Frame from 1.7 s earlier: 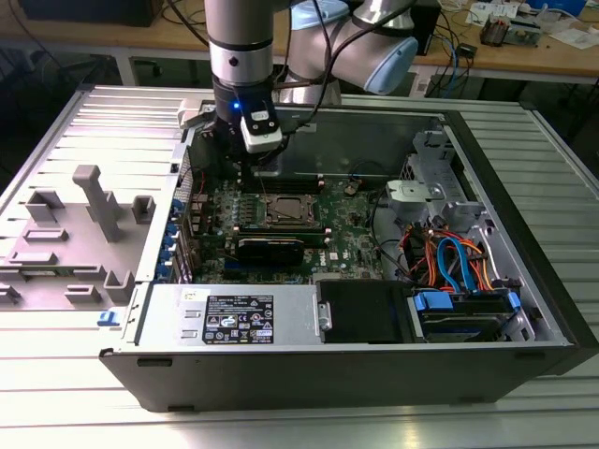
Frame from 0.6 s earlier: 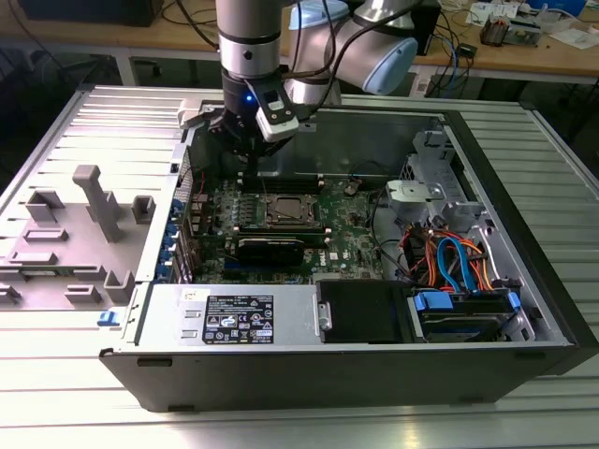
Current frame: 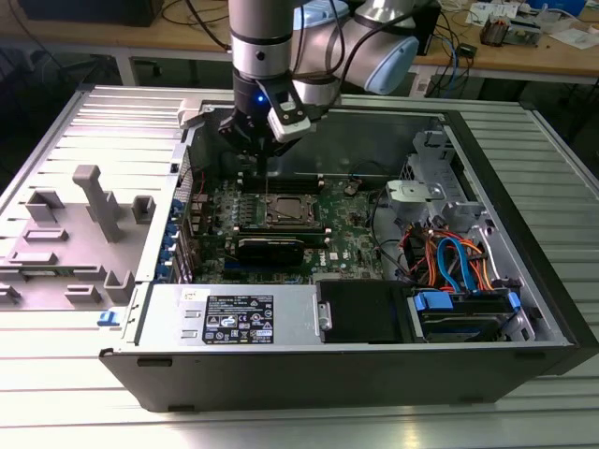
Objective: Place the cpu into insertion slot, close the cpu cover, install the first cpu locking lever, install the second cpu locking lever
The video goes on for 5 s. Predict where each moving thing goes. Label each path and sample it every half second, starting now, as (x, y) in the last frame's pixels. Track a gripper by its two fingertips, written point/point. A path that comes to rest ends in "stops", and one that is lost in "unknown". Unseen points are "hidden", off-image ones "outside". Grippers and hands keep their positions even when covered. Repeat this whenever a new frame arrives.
metal cpu locking lever: (267, 184) (279, 185) (284, 185) stops
gripper: (262, 172)/(261, 172) (264, 172)/(264, 172) (266, 172)/(266, 172) (266, 172)/(266, 172) (267, 172)/(266, 172) (267, 172)/(267, 172) (267, 172)/(267, 172) (269, 173)/(268, 173) (272, 175)/(272, 175) stops

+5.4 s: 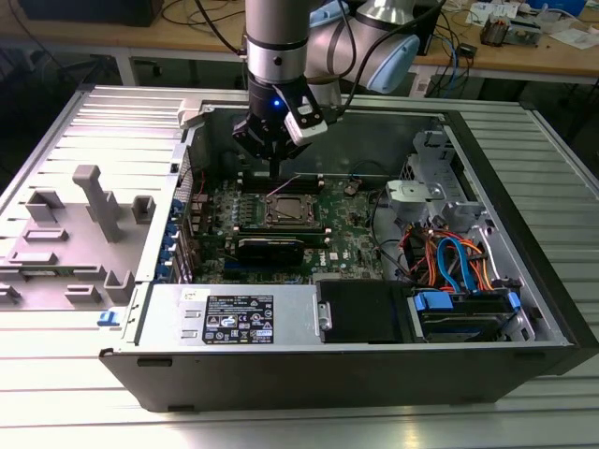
gripper: (274, 175)/(273, 175) (274, 175)/(273, 175) (274, 175)/(273, 175) (274, 175)/(273, 175) (275, 175)/(275, 175) (278, 176)/(278, 176) (282, 177)/(281, 177) (282, 180)/(282, 180) (284, 181)/(283, 181) stops

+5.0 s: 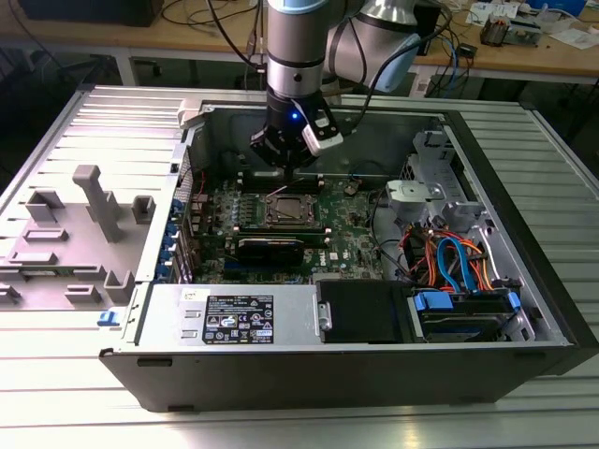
gripper: (287, 182)/(287, 182) (287, 182)/(287, 182) (288, 183)/(288, 183) (291, 184)/(290, 184) (294, 185)/(294, 185) (296, 187)/(296, 187) stops

